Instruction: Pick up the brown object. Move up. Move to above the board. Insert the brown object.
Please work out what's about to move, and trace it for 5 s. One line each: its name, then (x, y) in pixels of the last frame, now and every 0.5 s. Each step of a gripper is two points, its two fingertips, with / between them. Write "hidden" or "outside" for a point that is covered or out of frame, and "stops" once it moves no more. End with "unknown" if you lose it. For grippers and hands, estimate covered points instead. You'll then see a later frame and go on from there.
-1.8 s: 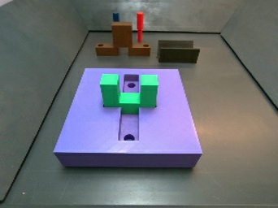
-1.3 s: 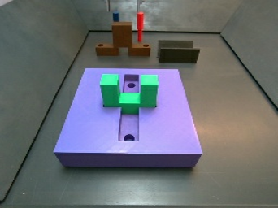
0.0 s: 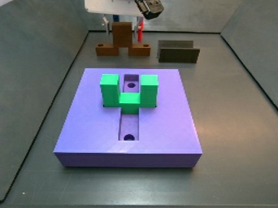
brown T-shaped block: (123, 41) (123, 41) (122, 40) (122, 40) (120, 42) (119, 43) (117, 19) (116, 1) hidden hidden hidden

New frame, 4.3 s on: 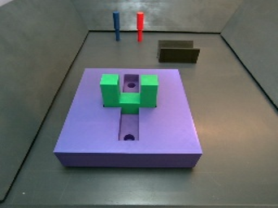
brown T-shaped block: hidden hidden hidden (139, 11) (139, 39) (138, 51) (133, 59) (126, 69) (125, 79) (129, 88) (131, 92)
robot gripper: outside outside outside outside (120, 22)/(151, 30) (128, 34)/(143, 46) (131, 39)/(134, 52) (127, 48)/(127, 61) (125, 59)/(125, 74) (129, 68)/(130, 84) (131, 71)/(132, 87)

